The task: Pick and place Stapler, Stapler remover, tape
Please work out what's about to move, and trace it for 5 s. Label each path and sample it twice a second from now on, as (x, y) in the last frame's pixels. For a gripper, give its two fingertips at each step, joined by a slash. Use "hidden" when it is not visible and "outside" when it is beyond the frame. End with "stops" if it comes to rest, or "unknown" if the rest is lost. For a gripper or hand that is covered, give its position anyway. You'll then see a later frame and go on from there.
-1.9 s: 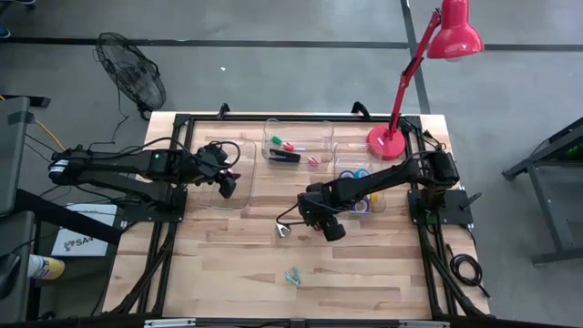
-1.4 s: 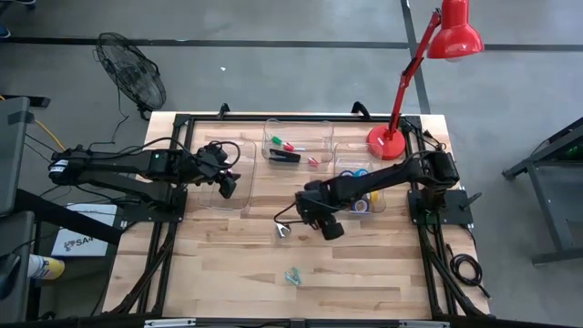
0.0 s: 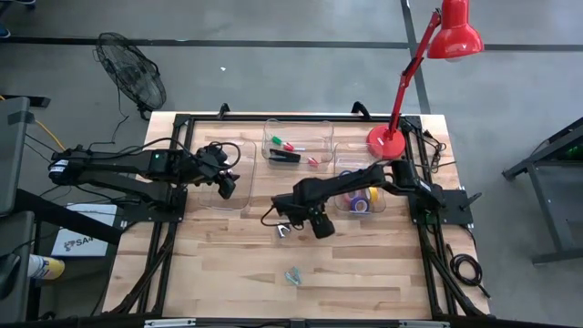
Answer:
robot's right gripper: (320, 219)/(316, 211) (322, 220)/(318, 211) (321, 219)/(319, 212) (321, 221)/(318, 210) (321, 219)/(319, 211) (321, 217)/(320, 214) (322, 219)/(321, 216) (318, 211)/(317, 208) (304, 178)/(305, 175) (297, 149)/(298, 146) (301, 143)/(303, 140)

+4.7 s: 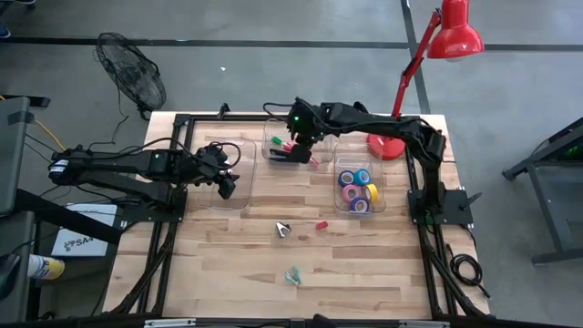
robot's right gripper: (299, 141)/(300, 138) (305, 146)/(306, 144) (306, 150)/(308, 146) (305, 150)/(308, 146) (307, 164)/(309, 159) (315, 201)/(314, 190) (324, 229)/(319, 215) (326, 232)/(321, 219) (325, 232)/(321, 222) (323, 229)/(322, 226) (305, 221)/(304, 218)

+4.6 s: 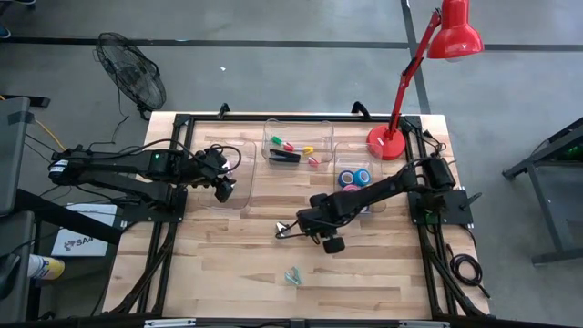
robot's right gripper: (321, 231)/(320, 228) (303, 212)/(303, 209) (303, 167)/(303, 164) (310, 145)/(311, 142) (311, 152)/(311, 149) (312, 154)/(313, 149) (316, 156)/(319, 147) (314, 151)/(317, 140) (308, 168)/(310, 156) (295, 186)/(296, 174) (306, 194)/(307, 184)

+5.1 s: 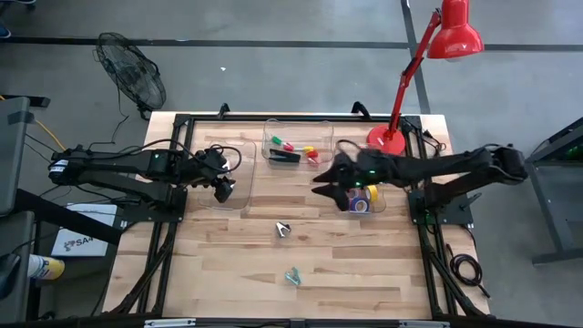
robot's left gripper: (228, 171)/(235, 181) (228, 171)/(235, 181) (228, 171)/(235, 181) (228, 171)/(235, 180) (228, 172)/(235, 181) (229, 178)/(237, 187) (249, 186)/(253, 197) (266, 208)/(262, 221) (280, 215)/(274, 227) (281, 222)/(272, 232) (286, 220)/(277, 230)
robot's right gripper: (310, 191)/(311, 182) (340, 184)/(339, 175) (355, 183)/(353, 174) (362, 186)/(359, 177) (365, 188)/(363, 179) (369, 188)/(367, 178) (367, 193)/(365, 183) (366, 184)/(366, 175) stops

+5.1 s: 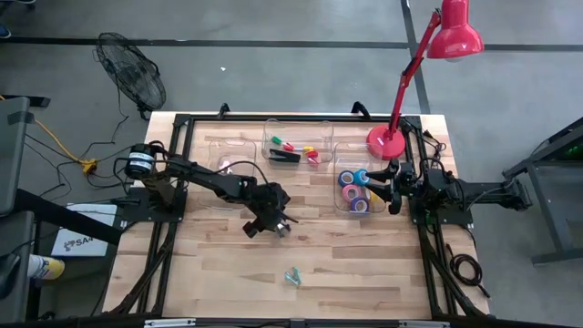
silver staple remover: (283, 230) (283, 230) hidden hidden hidden hidden hidden hidden hidden hidden (244, 169)
robot's left gripper: (285, 221)/(276, 231) (288, 224)/(280, 233) (286, 228)/(283, 232) (283, 200)/(283, 204) (244, 177)/(246, 180) (235, 171)/(239, 174) (241, 170)/(245, 172) (237, 169)/(245, 172) (234, 165)/(245, 171) (254, 180)/(258, 193) (284, 224)/(278, 238)

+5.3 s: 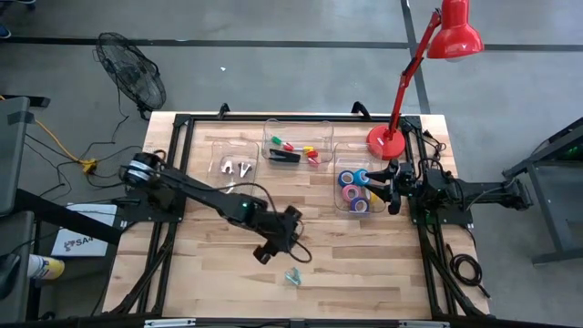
robot's left gripper: (296, 236)/(287, 249) (299, 259)/(285, 270) (297, 268)/(279, 279) (299, 268)/(282, 281) (301, 272)/(283, 284) (299, 270)/(288, 280) (296, 273)/(292, 277) (300, 248)/(297, 253) (273, 191)/(274, 197) (232, 157)/(235, 161) (232, 175)/(236, 177)

